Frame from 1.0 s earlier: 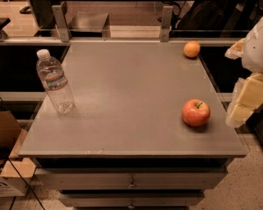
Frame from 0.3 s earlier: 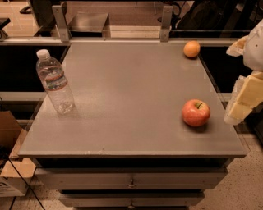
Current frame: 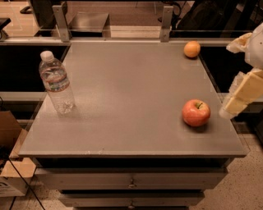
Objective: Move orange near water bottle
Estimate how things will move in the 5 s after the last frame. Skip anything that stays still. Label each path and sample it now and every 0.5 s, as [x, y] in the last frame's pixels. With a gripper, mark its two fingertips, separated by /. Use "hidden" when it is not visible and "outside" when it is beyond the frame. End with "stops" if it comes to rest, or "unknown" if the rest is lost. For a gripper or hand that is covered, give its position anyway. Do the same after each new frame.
robot gripper: [224, 114]/[227, 48] [213, 105]/[220, 41] [202, 90]/[214, 33] [189, 73]/[210, 26] [185, 62]/[209, 20] [181, 55]/[208, 18] [171, 49]/[202, 18] [167, 45]/[199, 21] [166, 44]/[200, 25] [169, 48]/[200, 31] [171, 52]/[200, 37]

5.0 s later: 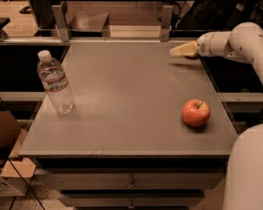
orange: [192, 49] [189, 50] [188, 50] [183, 47] [175, 36] [171, 39] [164, 47] [151, 63] [139, 74] [125, 75] [108, 82]
robot gripper: [171, 52]/[200, 37] [174, 51]/[192, 41] [178, 49]/[185, 43] [174, 46]/[181, 40] [164, 36]/[175, 26] [161, 40]/[171, 28] [154, 50]/[162, 35] [141, 69]/[146, 52] [130, 81]/[133, 63] [117, 84]/[118, 65] [102, 92]/[100, 73]

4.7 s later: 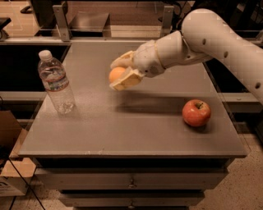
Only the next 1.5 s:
orange: [119, 77] [102, 85] [94, 93] [90, 97]
robot gripper: [111, 86]/[111, 66] [97, 96]/[94, 76] [88, 103]/[85, 83] [85, 108]/[82, 87]

